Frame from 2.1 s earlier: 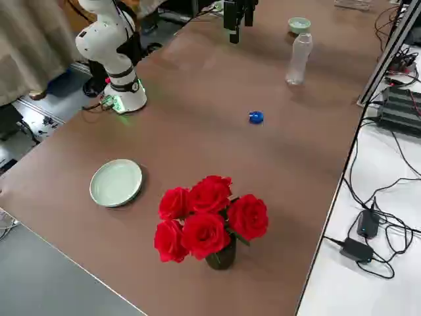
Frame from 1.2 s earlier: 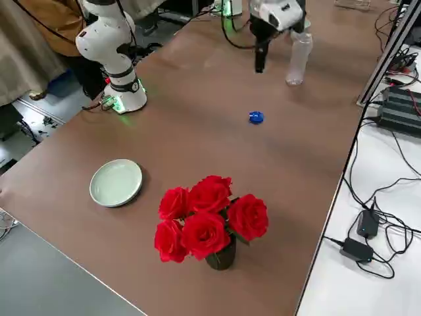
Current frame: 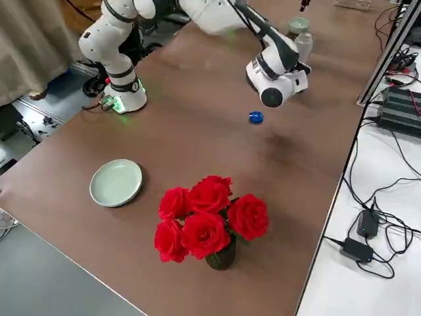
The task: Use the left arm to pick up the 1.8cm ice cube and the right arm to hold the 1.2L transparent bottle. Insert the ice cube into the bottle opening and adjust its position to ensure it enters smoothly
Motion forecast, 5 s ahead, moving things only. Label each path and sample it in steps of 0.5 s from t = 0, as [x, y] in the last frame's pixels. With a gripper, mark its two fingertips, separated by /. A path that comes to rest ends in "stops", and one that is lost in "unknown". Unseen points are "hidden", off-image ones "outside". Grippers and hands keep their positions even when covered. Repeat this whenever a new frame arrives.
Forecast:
right gripper: [301, 11]/[306, 5] [296, 20]/[300, 14] [296, 23]/[300, 18] [296, 26]/[300, 21] [296, 28]/[301, 23] [297, 27]/[300, 23] [298, 27]/[300, 24] outside outside outside outside

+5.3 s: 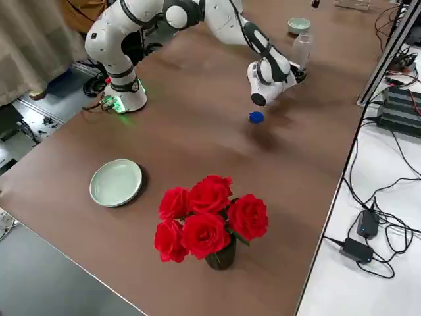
small clear ice cube: [315, 7] [312, 20] [310, 31] [309, 33] [307, 35] [307, 36] hidden hidden hidden hidden hidden
left gripper: [305, 71]/[290, 65] [305, 71]/[290, 65] [305, 71]/[290, 65] [306, 71]/[291, 65] [307, 71]/[292, 65] [308, 72]/[292, 65] [310, 79]/[289, 70] [302, 83]/[290, 72] [294, 86]/[291, 74] [285, 90]/[291, 76] [254, 77]/[263, 60]
right gripper: [314, 7]/[316, 5] [312, 21]/[313, 18] [310, 31]/[310, 28] [309, 29]/[310, 25] [308, 28]/[310, 23] [308, 26]/[310, 20] outside outside outside outside outside

